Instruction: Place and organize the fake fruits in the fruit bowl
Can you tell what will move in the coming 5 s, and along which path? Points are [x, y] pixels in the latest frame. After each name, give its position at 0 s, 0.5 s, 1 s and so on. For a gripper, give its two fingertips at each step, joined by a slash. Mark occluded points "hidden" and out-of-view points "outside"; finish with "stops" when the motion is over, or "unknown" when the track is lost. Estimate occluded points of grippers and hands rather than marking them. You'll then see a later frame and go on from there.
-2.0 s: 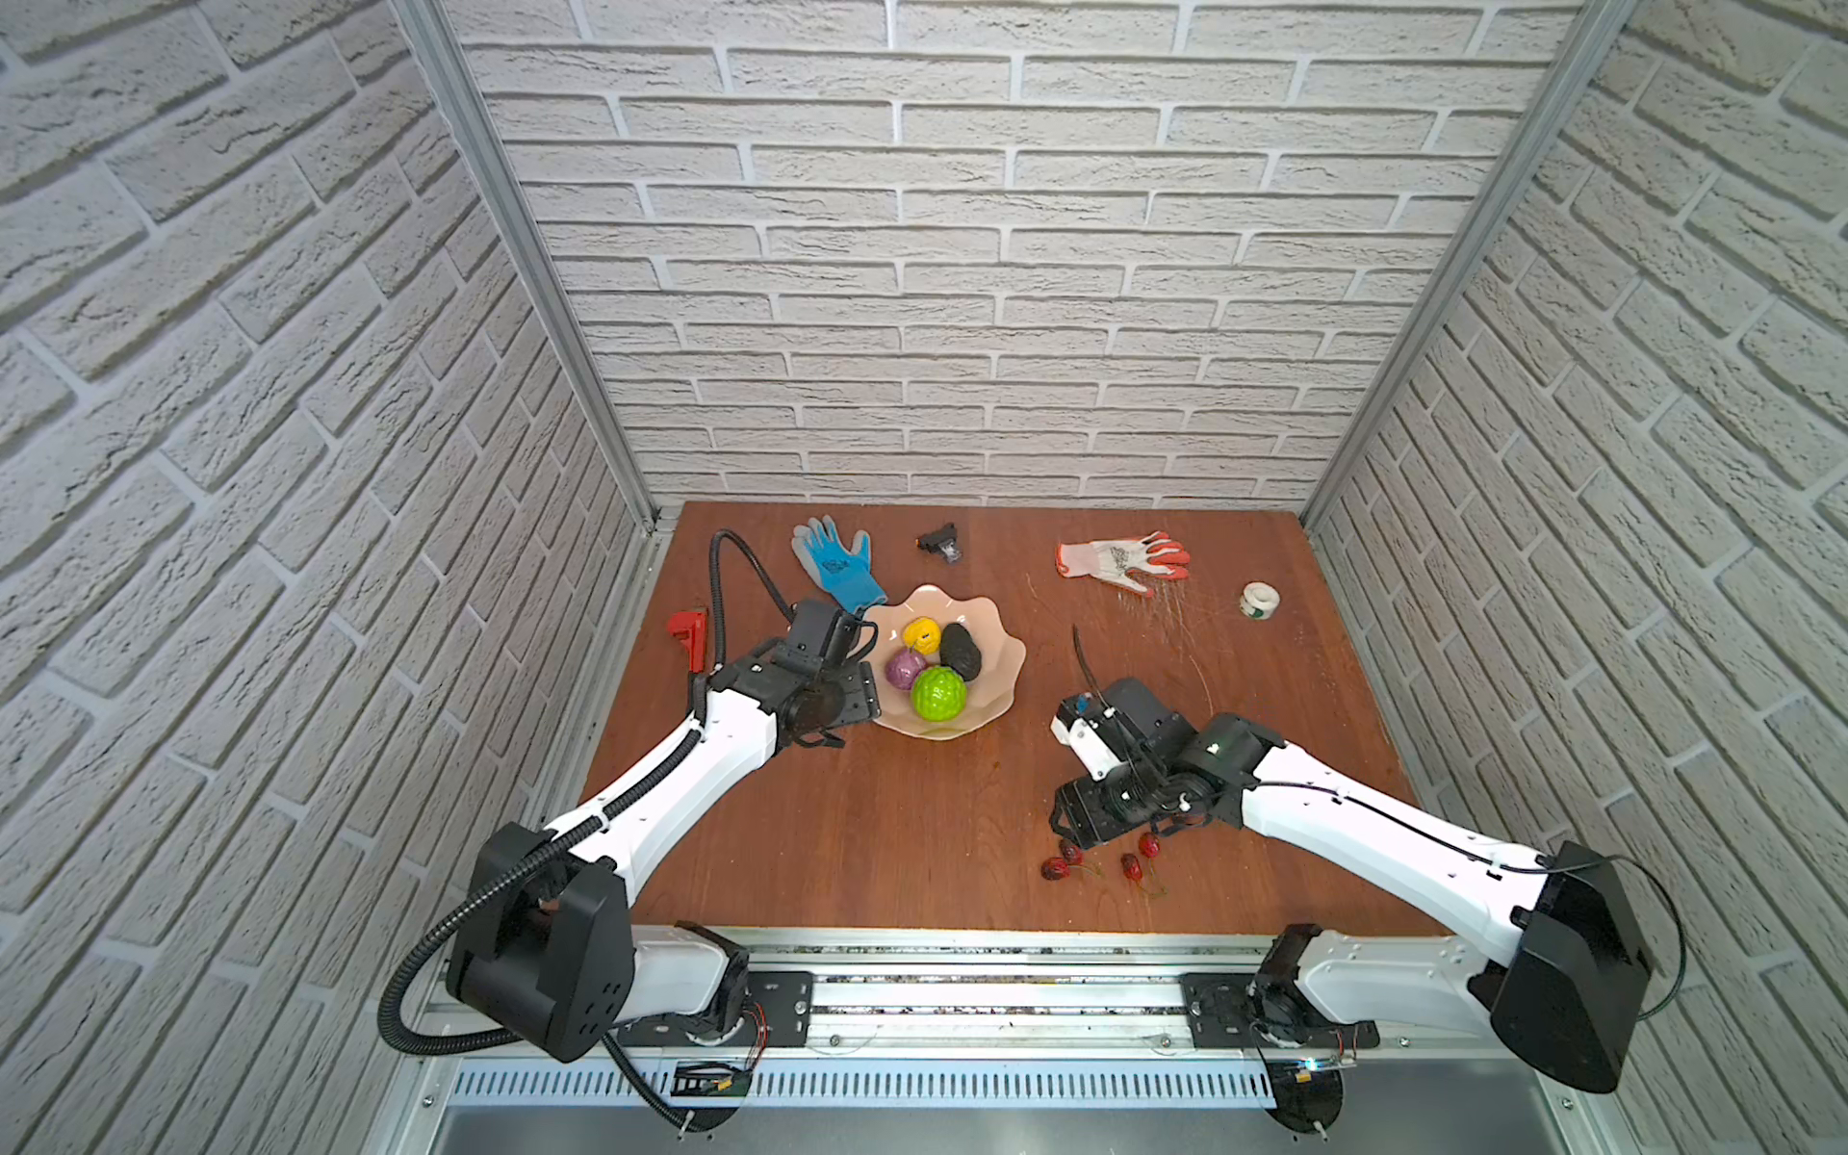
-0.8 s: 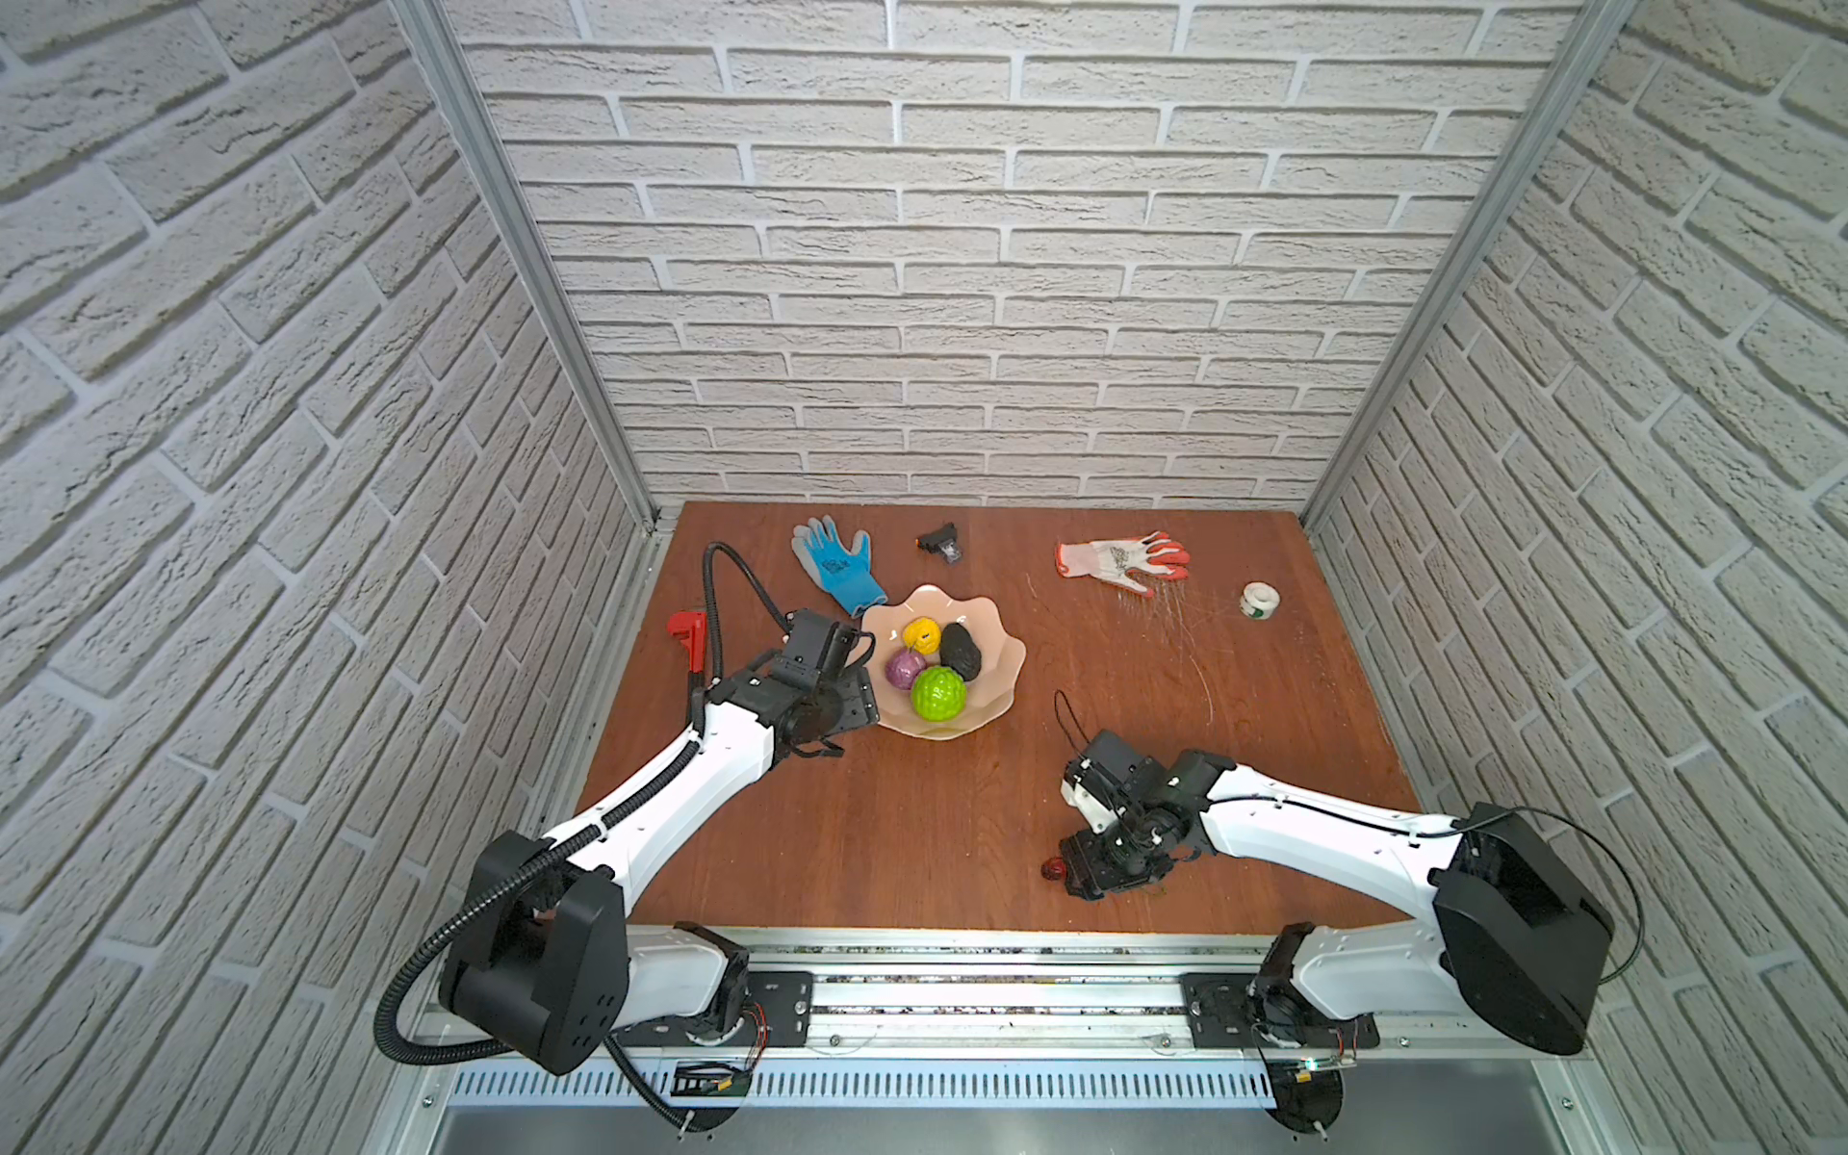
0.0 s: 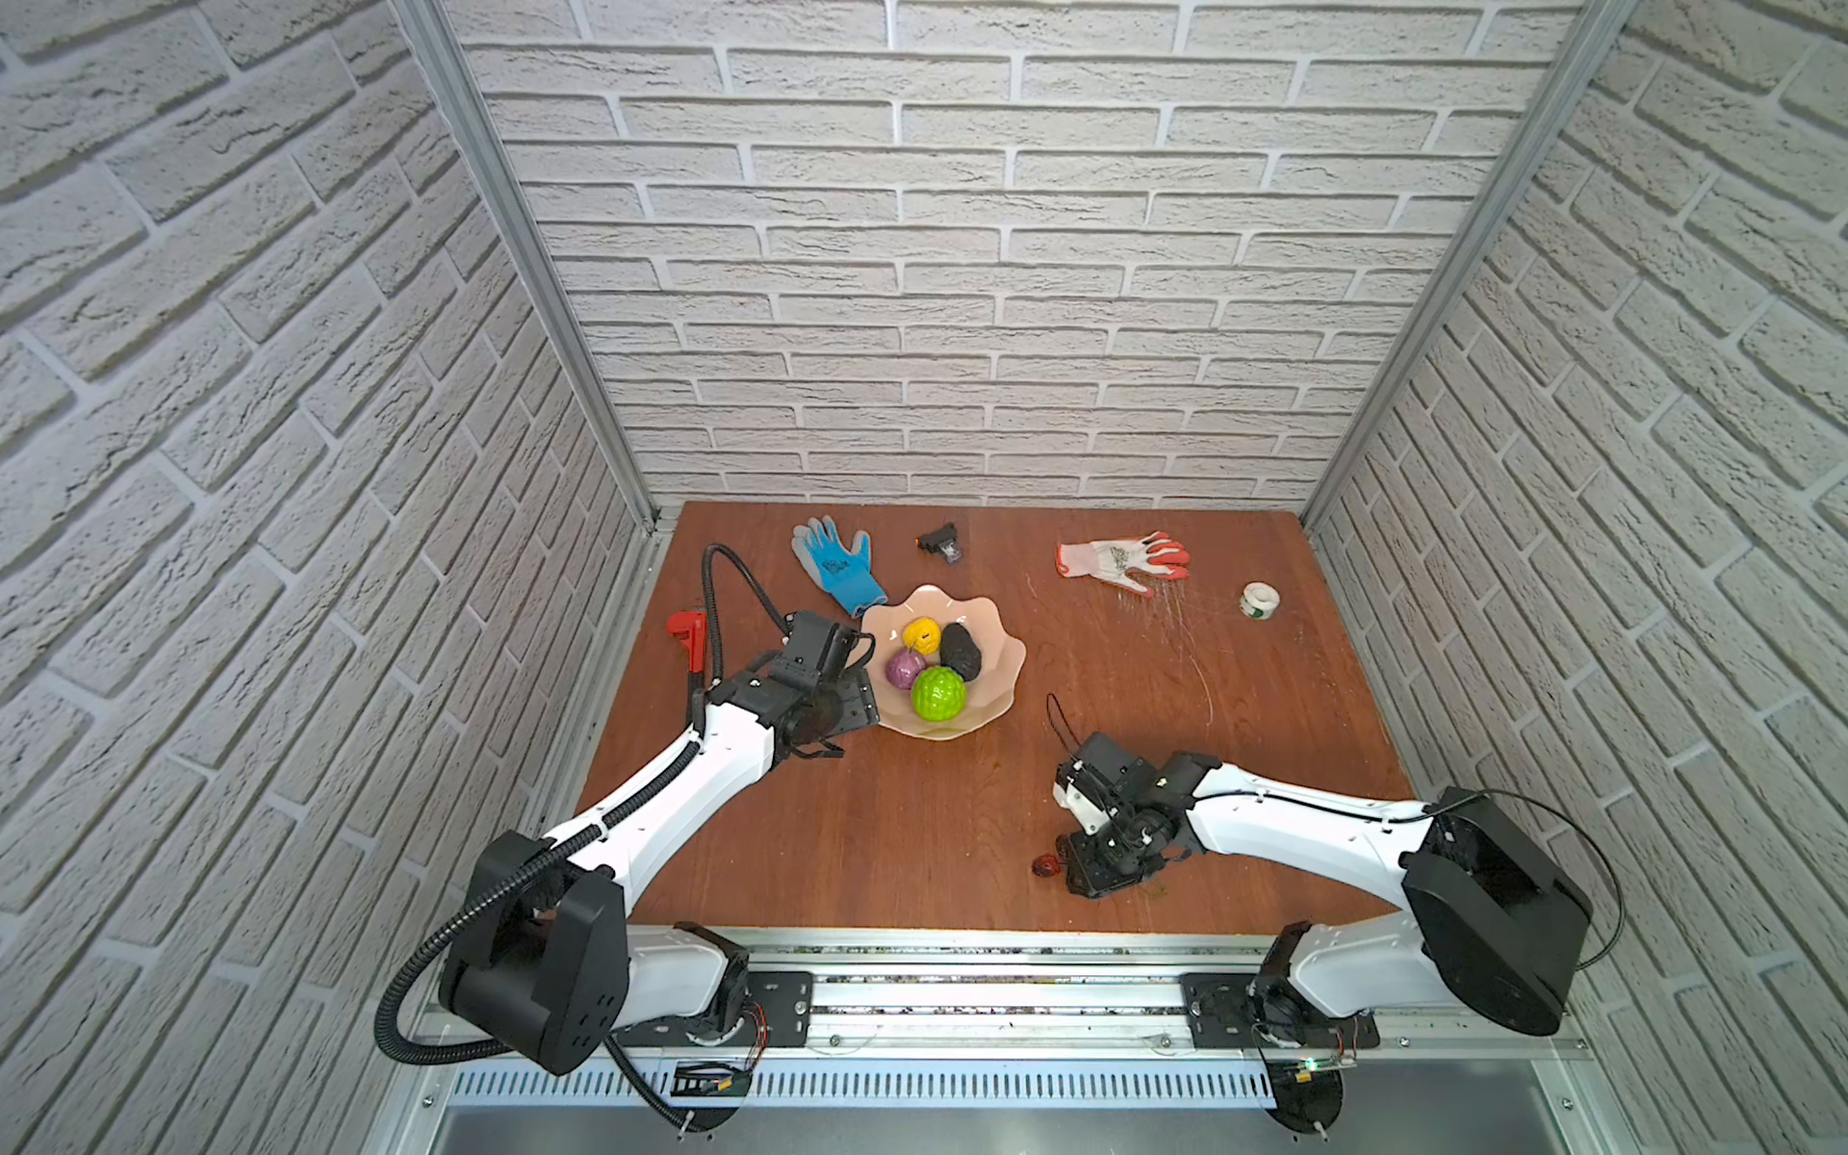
robot's right gripper: [1070, 889]/[1092, 881] [1073, 889]/[1083, 886] [1077, 885]/[1078, 885] [1043, 849]/[1072, 838] [1036, 831]/[1067, 833] [1029, 837]/[1053, 841] [1033, 835]/[1044, 838] [1039, 838]/[1040, 839] [1044, 821]/[1045, 821] stops

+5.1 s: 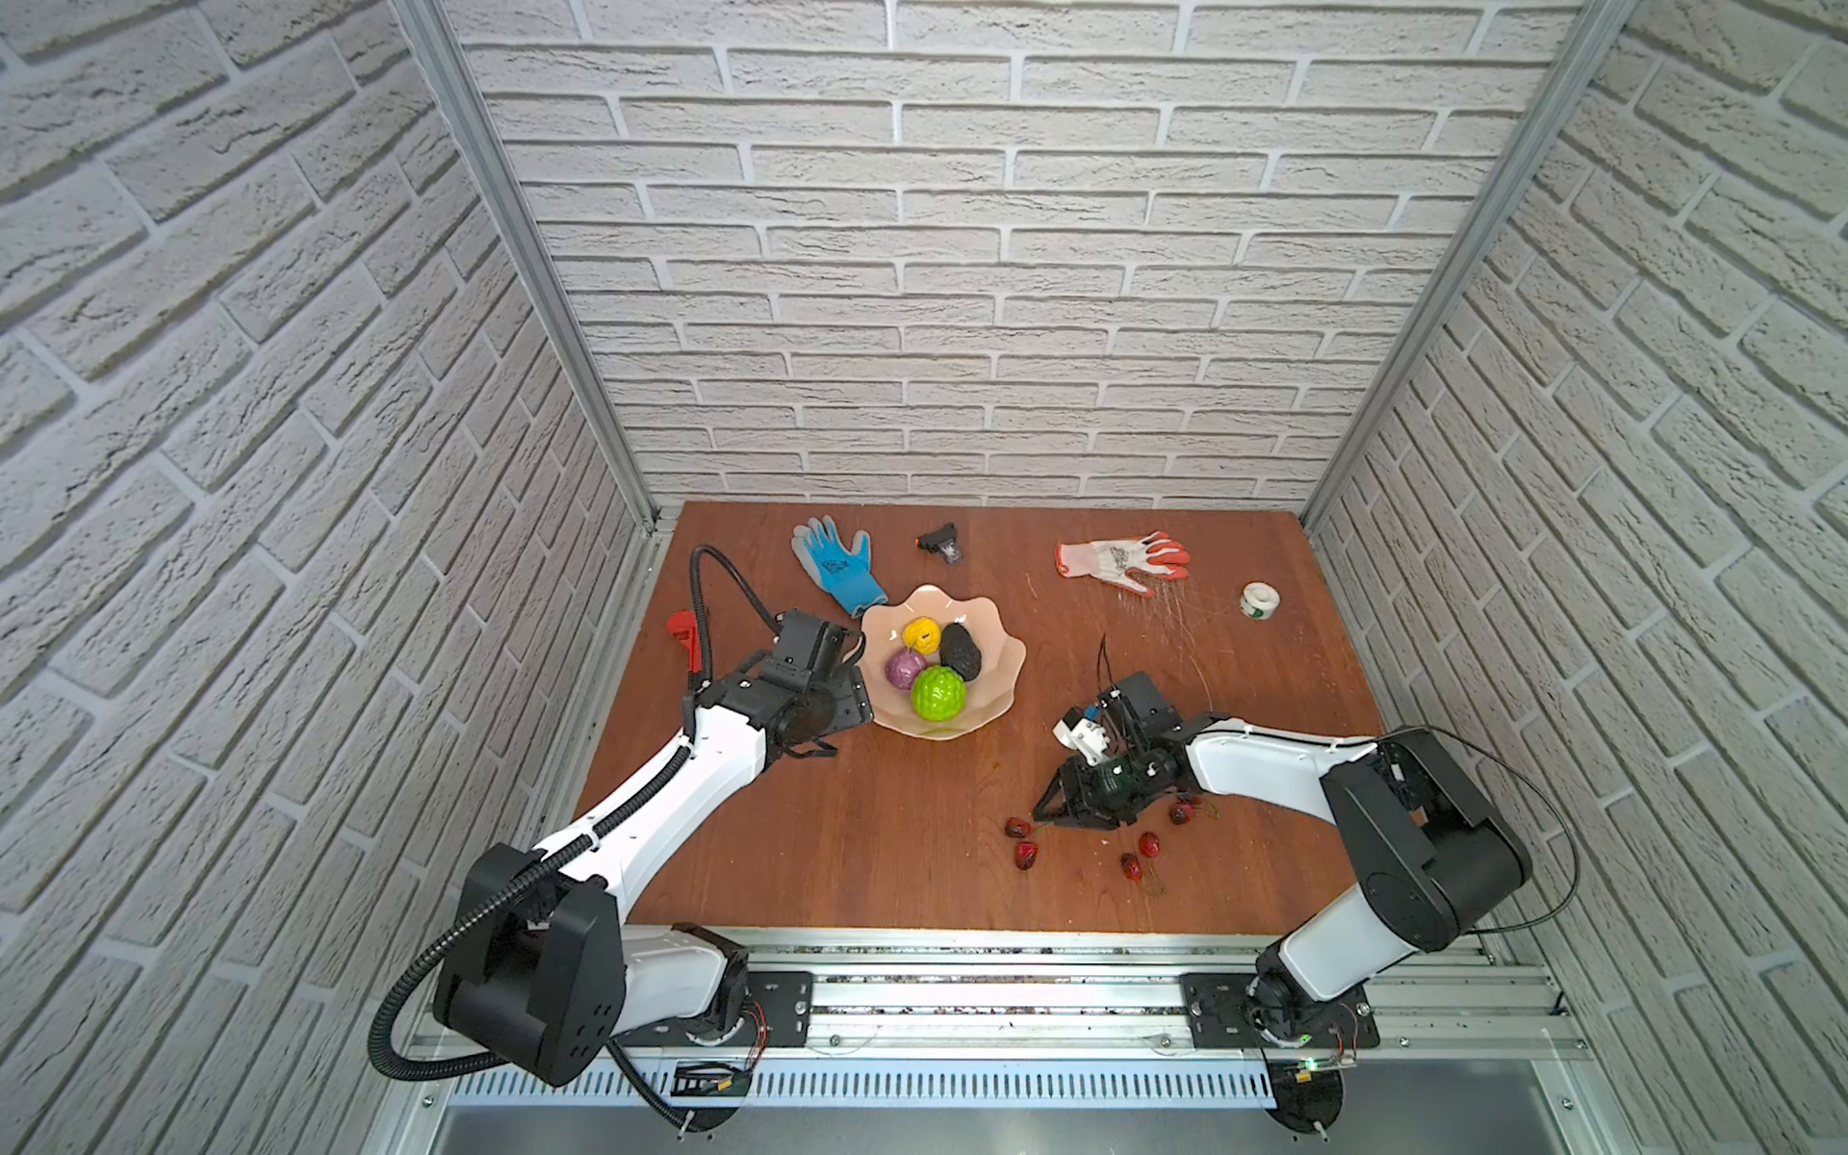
red cherry pair: [1022, 843] [1021, 843] [1020, 843] [1023, 843] [1026, 835] [1007, 767] [938, 684] [890, 682] [880, 676] [884, 685] [890, 690]
robot's left gripper: [808, 716]/[861, 698] [807, 716]/[860, 698] [806, 717]/[859, 698] [806, 717]/[859, 698] [806, 717]/[859, 698] [798, 714]/[852, 695] [781, 718]/[836, 697] [775, 727]/[830, 705] stops
robot's right gripper: [1036, 816]/[1053, 822] [1027, 816]/[1041, 821] [1027, 819]/[1035, 823] [1031, 822]/[1033, 823] [1034, 807]/[1035, 807] [1019, 731]/[1019, 731] [938, 656]/[939, 656] [886, 655]/[887, 655] [880, 647]/[880, 647] [886, 660]/[886, 660] [888, 668]/[889, 667]

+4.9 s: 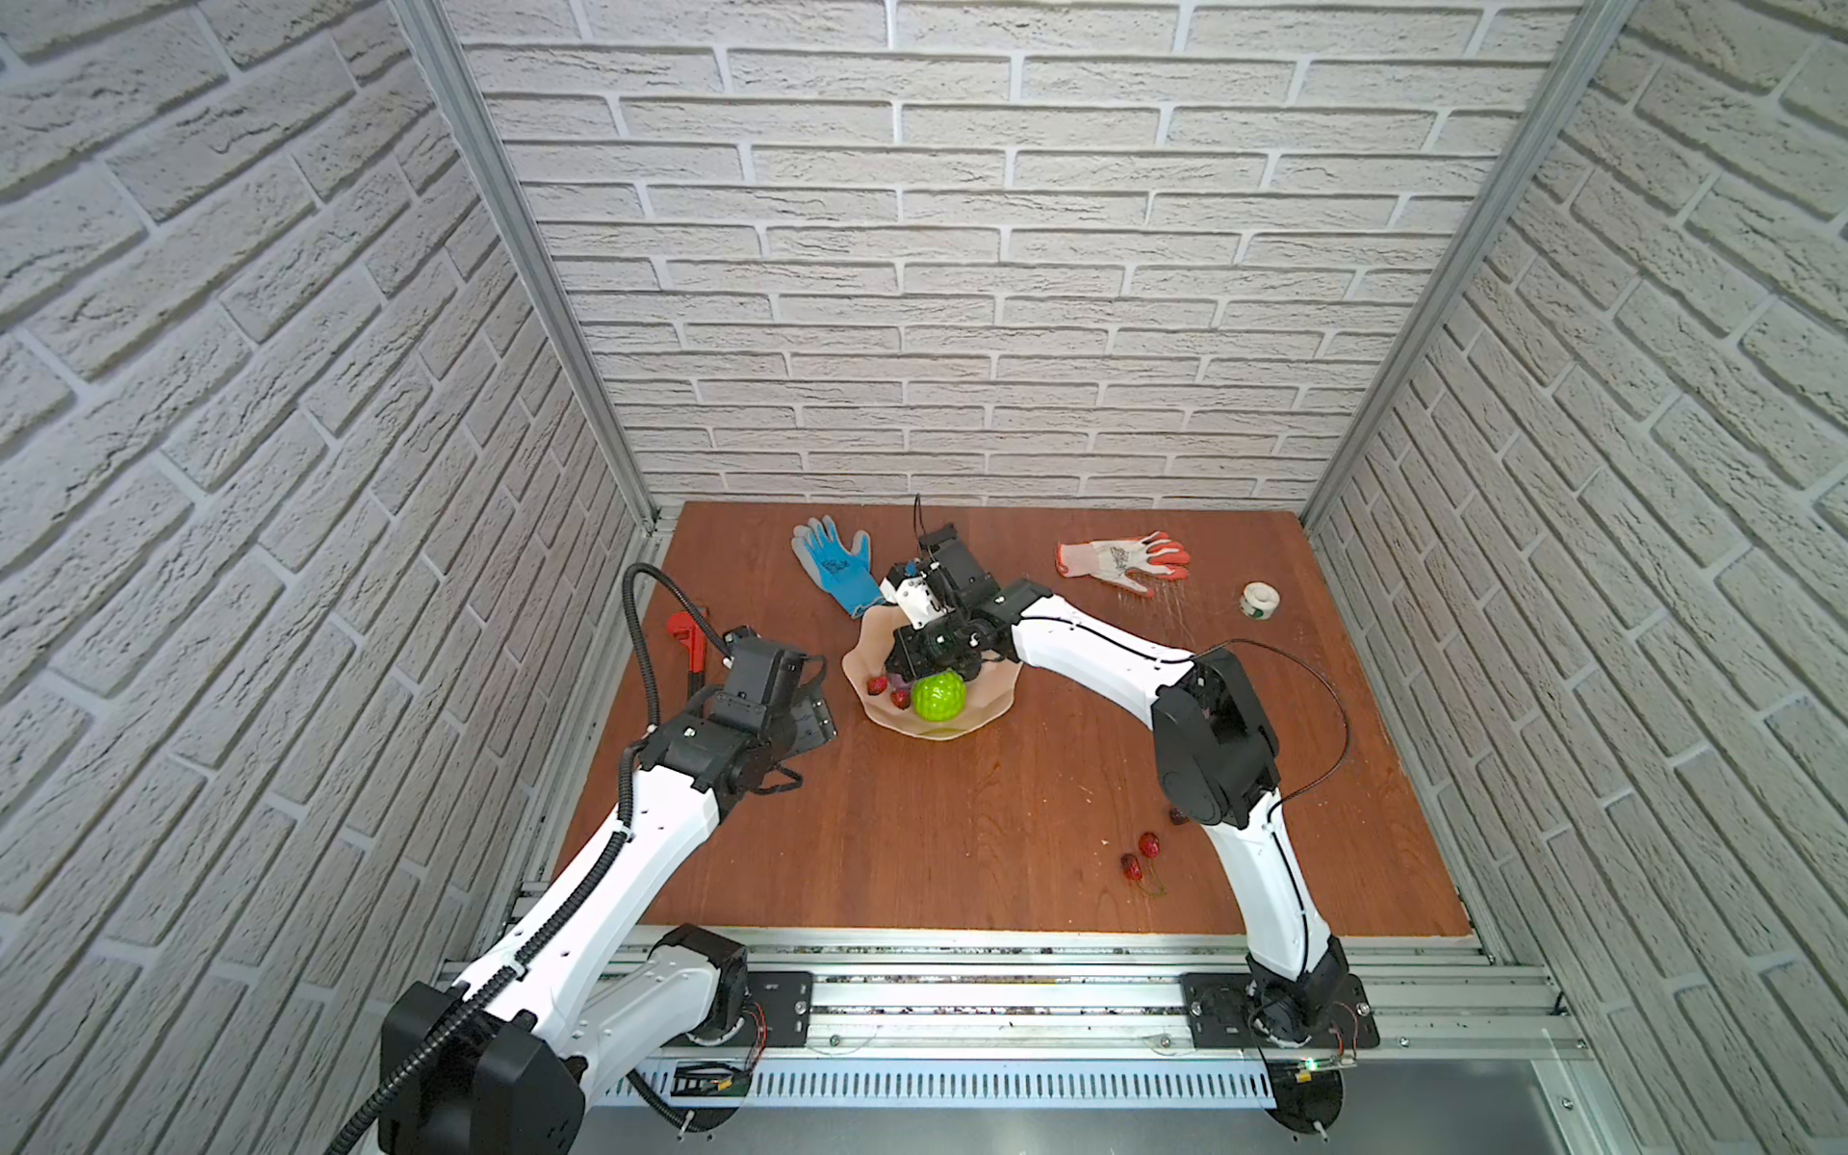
robot's left gripper: [764, 731]/[820, 708] [763, 731]/[820, 708] [767, 727]/[823, 704] [807, 690]/[858, 669] [822, 679]/[871, 657] [821, 679]/[870, 657] [824, 686]/[873, 664] stops
robot's right gripper: [888, 665]/[889, 665] [882, 669]/[892, 666] [878, 652]/[892, 647] [938, 637]/[953, 629] [1052, 746]/[1074, 738] [1108, 823]/[1140, 824] [1137, 882]/[1168, 888] [1150, 900]/[1181, 907] [1150, 894]/[1177, 902] [1150, 894]/[1167, 899] [1150, 890]/[1151, 890]

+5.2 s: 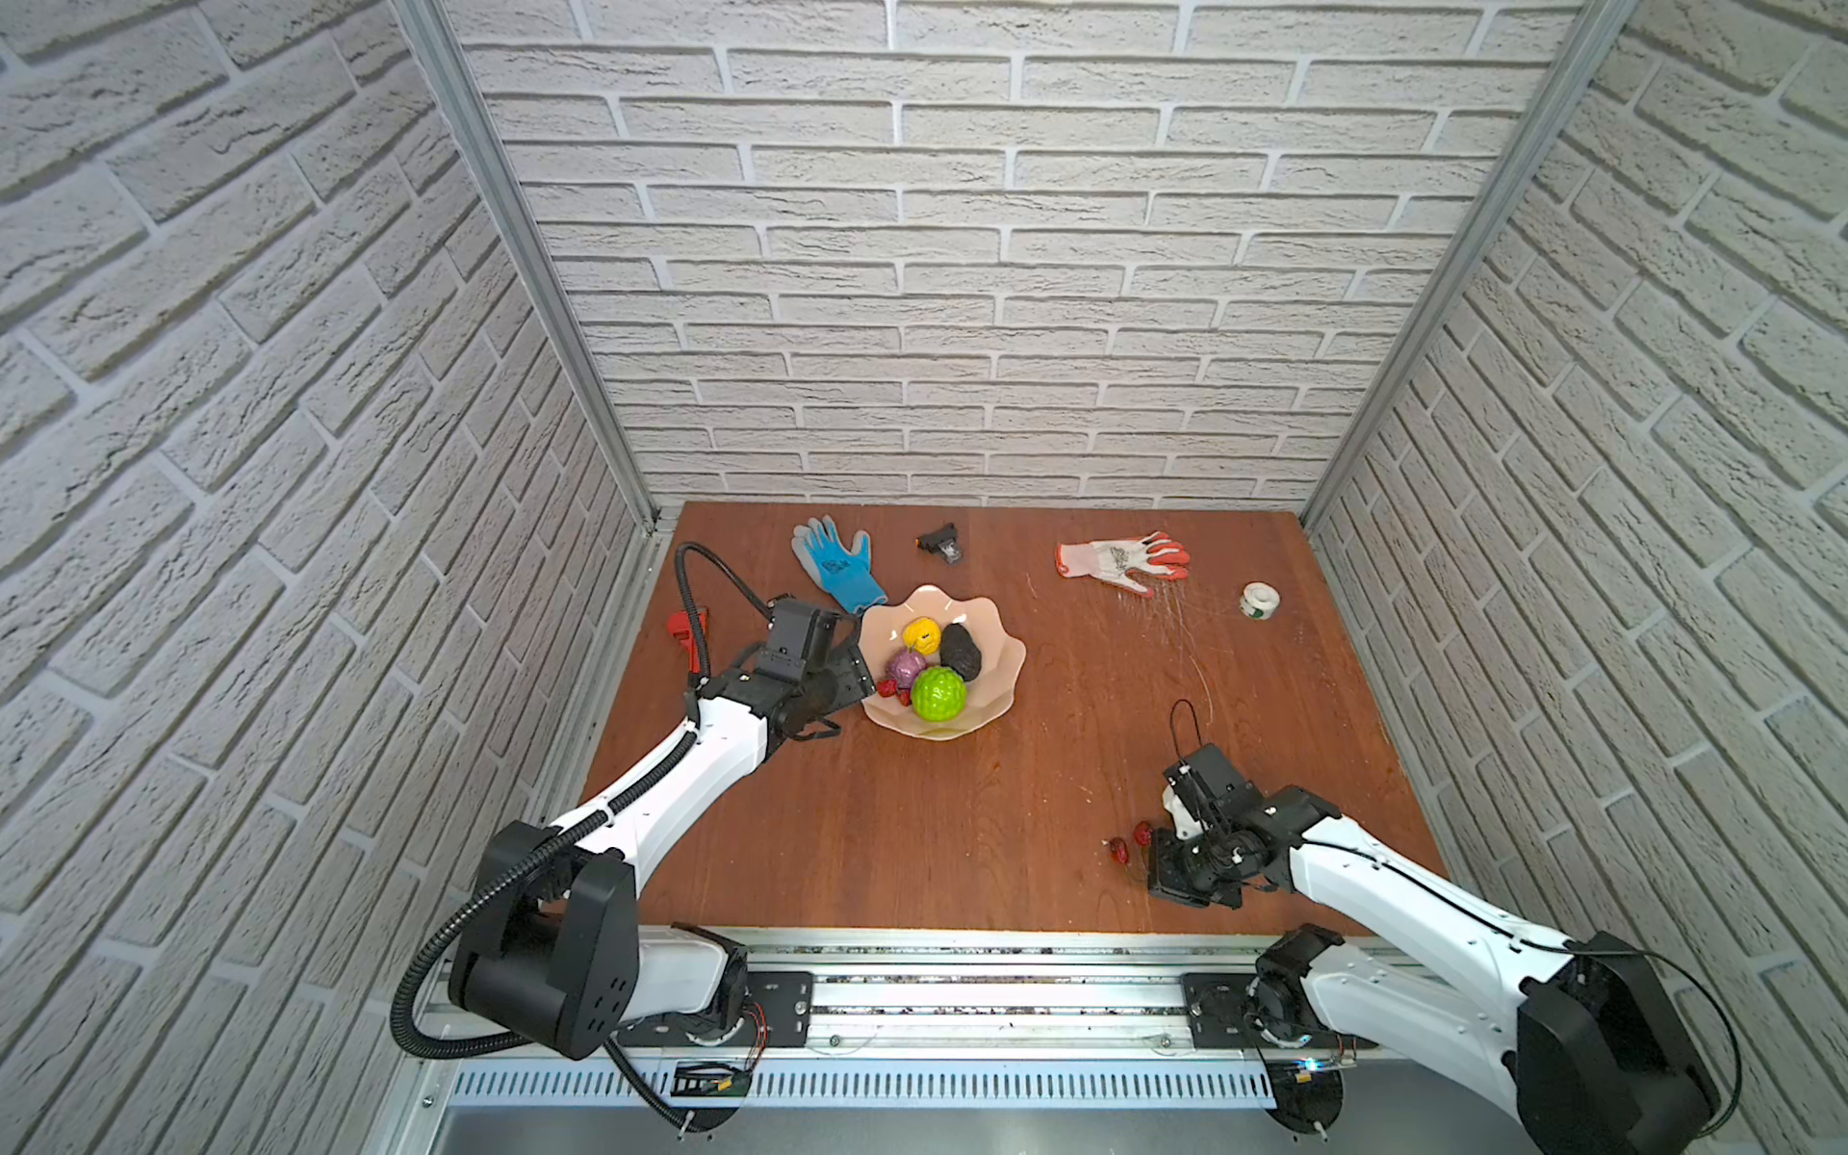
red cherry pair: [1132, 843] [1132, 843] [1132, 843] [1132, 841] [1130, 819] [1096, 754] [1018, 672] [984, 675] stops
robot's left gripper: [815, 692]/[864, 669] [816, 693]/[865, 670] [815, 693]/[863, 670] [813, 693]/[862, 670] [811, 690]/[860, 667] [802, 696]/[851, 672] [788, 705]/[838, 678] stops
robot's right gripper: [1152, 889]/[1153, 889] [1137, 868]/[1156, 872] [1136, 869]/[1153, 872] [1138, 871]/[1139, 871] [1130, 840]/[1132, 840] [1099, 766]/[1100, 766] [1015, 668]/[1015, 668] [982, 679]/[983, 679] [985, 692]/[985, 692] [980, 693]/[985, 693] [984, 675]/[991, 674]

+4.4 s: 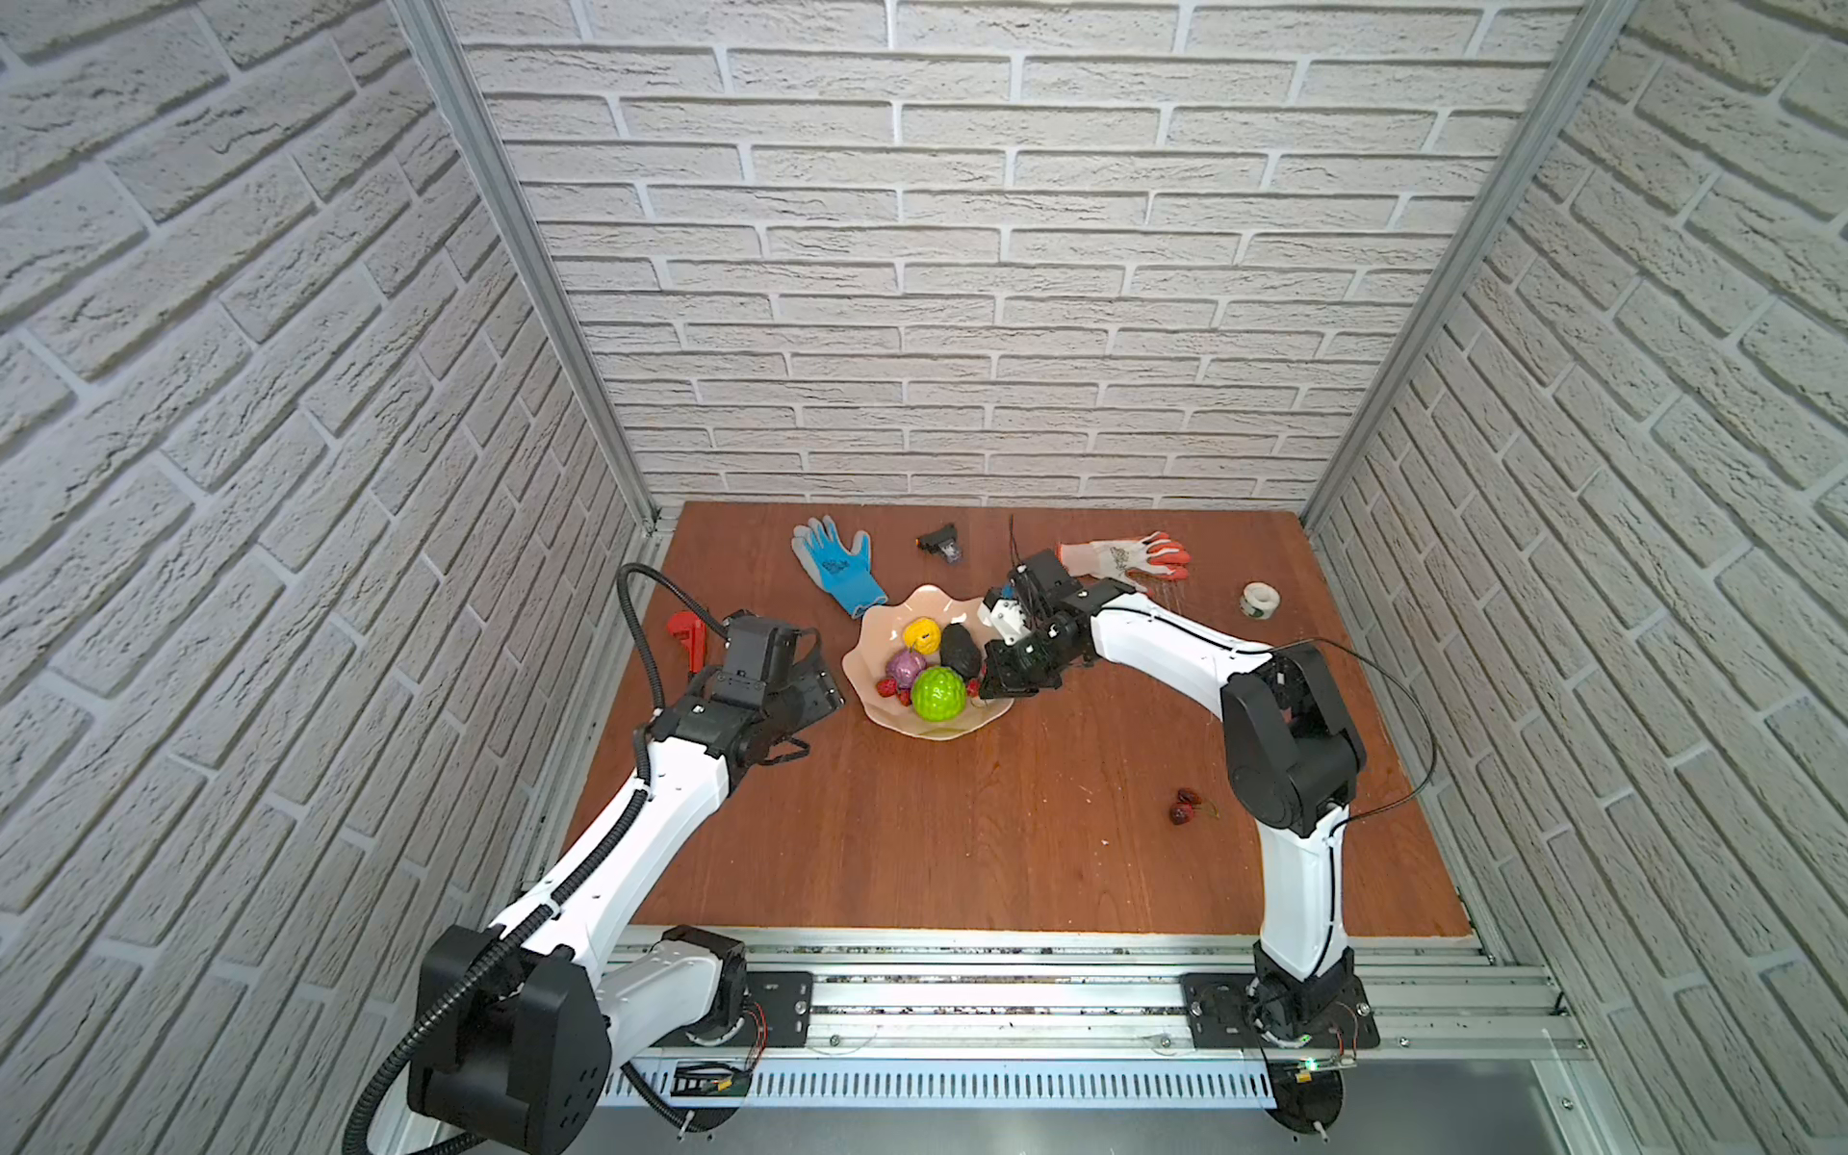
robot's right gripper: [981, 694]/[983, 694] [981, 682]/[988, 681] [999, 647]/[1006, 646] [1122, 693]/[1133, 695] [1199, 768]/[1213, 780] [1205, 804]/[1220, 824] [1205, 811]/[1218, 832] [1204, 808]/[1213, 825] [1199, 796]/[1202, 802] [1207, 792]/[1207, 793] [1206, 764]/[1214, 772]

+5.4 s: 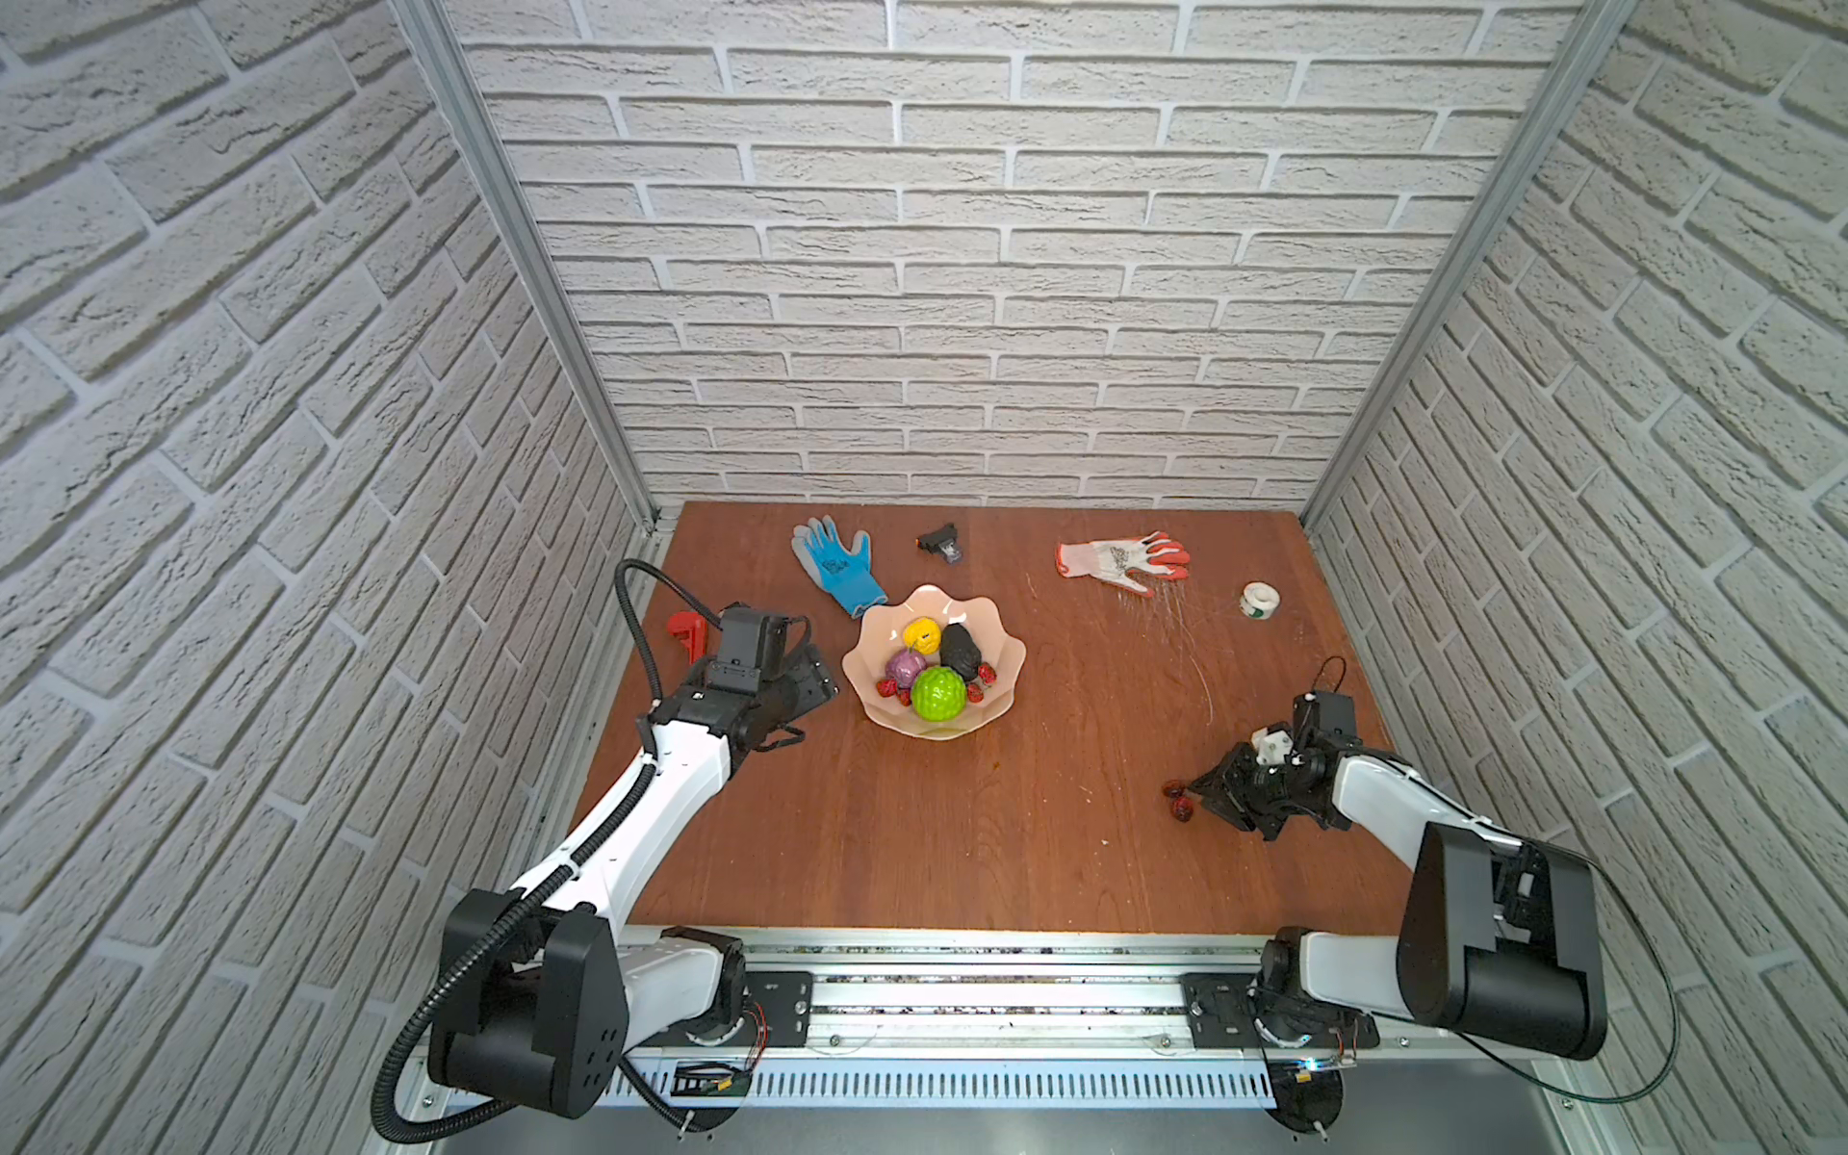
dark red cherry pair: [1178, 800] [1178, 796] [1187, 791] [1173, 752] [1089, 679] [1014, 672] [990, 665] stops
robot's right gripper: [1190, 788]/[1201, 802] [1180, 775]/[1186, 784] [1190, 779]/[1191, 779] [1185, 735]/[1186, 736] [1084, 648]/[1085, 648] [986, 633]/[986, 633] [985, 642]/[985, 642] [990, 647]/[990, 647] [994, 656]/[995, 656] [991, 650]/[997, 653] [996, 623]/[1006, 626]

